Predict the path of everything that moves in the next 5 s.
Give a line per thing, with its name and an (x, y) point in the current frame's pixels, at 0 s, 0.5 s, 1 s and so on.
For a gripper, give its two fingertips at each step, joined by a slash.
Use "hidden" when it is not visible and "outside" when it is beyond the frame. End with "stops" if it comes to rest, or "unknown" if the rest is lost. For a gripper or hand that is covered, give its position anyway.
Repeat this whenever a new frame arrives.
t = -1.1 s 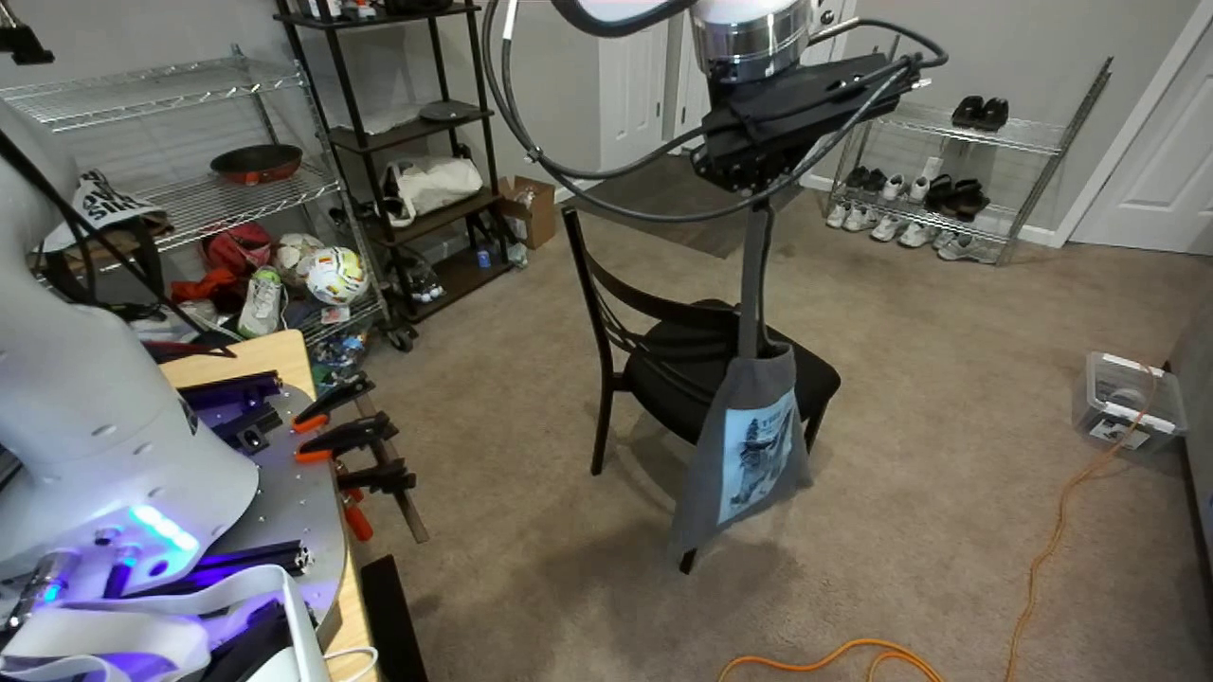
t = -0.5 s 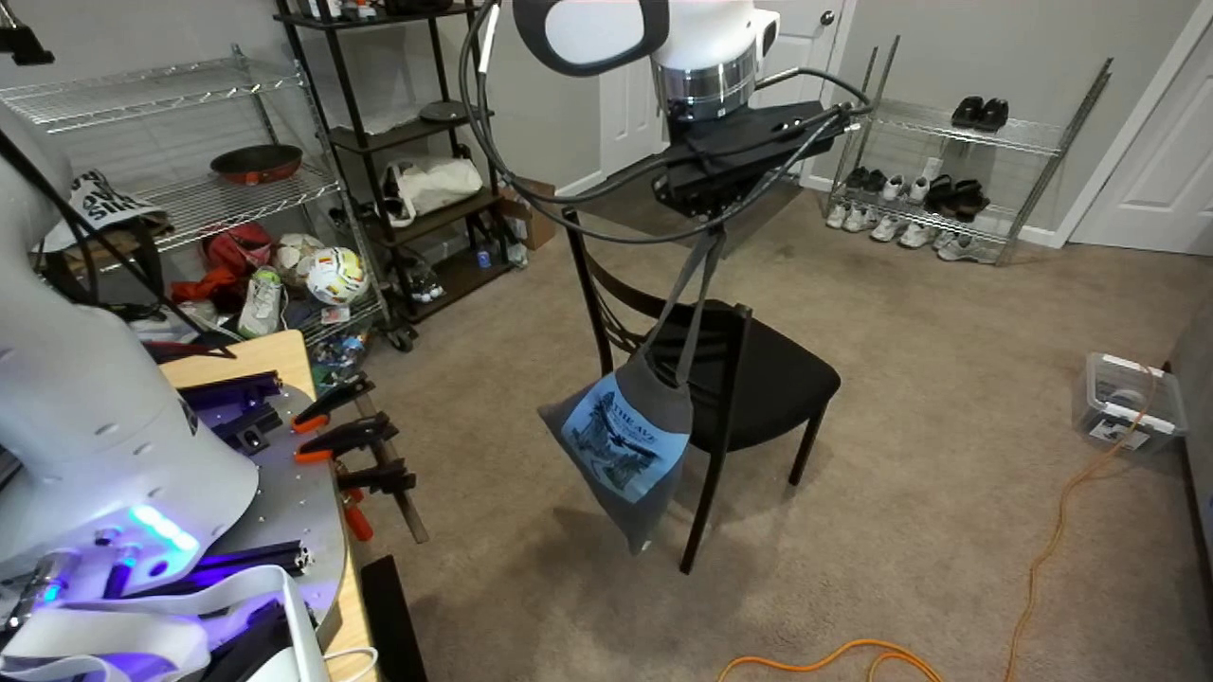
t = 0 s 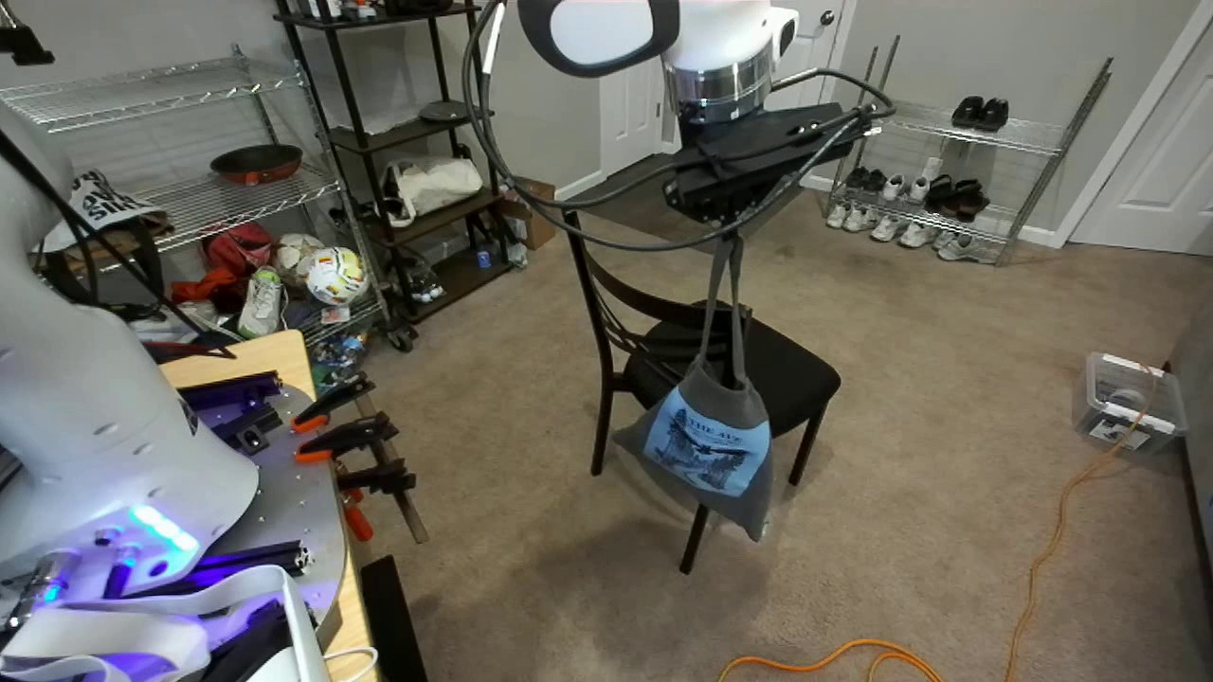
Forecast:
gray tote bag with blue print: (707, 434) (689, 471) (713, 456) (772, 439) (791, 406) (806, 421) (844, 441) (839, 425) (785, 411) (775, 407) (765, 404)
gripper: (728, 235)/(725, 236) (755, 221)/(752, 222) (790, 213)/(786, 214) (827, 194)/(823, 195) (874, 167)/(870, 168) (898, 207)/(894, 208) (920, 238)/(917, 239) (928, 210)/(925, 211) (843, 189)/(840, 190) (782, 194)/(780, 195) (764, 197)/(761, 198)

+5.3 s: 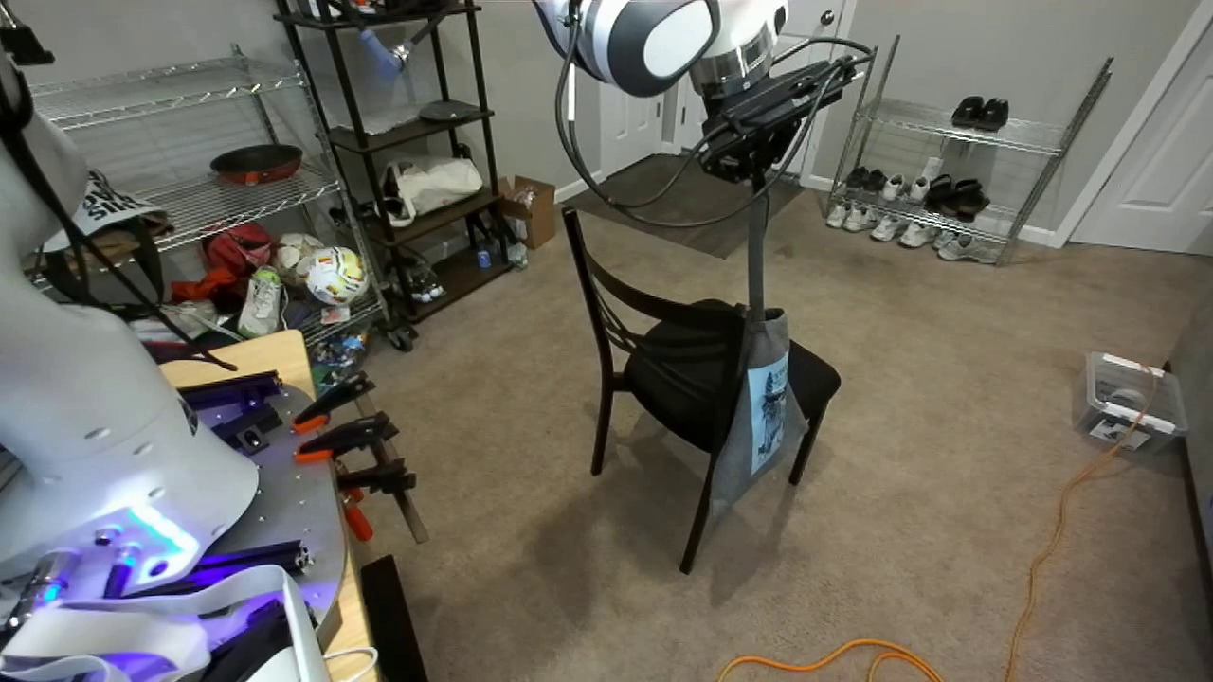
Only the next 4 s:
gray tote bag with blue print: (758, 402) (761, 419) (742, 442) (731, 444) (731, 444) (723, 442) (692, 438) (708, 484) (701, 475)
gripper: (760, 192)/(758, 193) (792, 212)/(789, 213) (784, 222)/(781, 223) (760, 222)/(757, 223) (746, 224)/(743, 225) (715, 222)/(713, 223) (680, 245)/(677, 246) (685, 247)/(665, 258) (701, 238)/(653, 264)

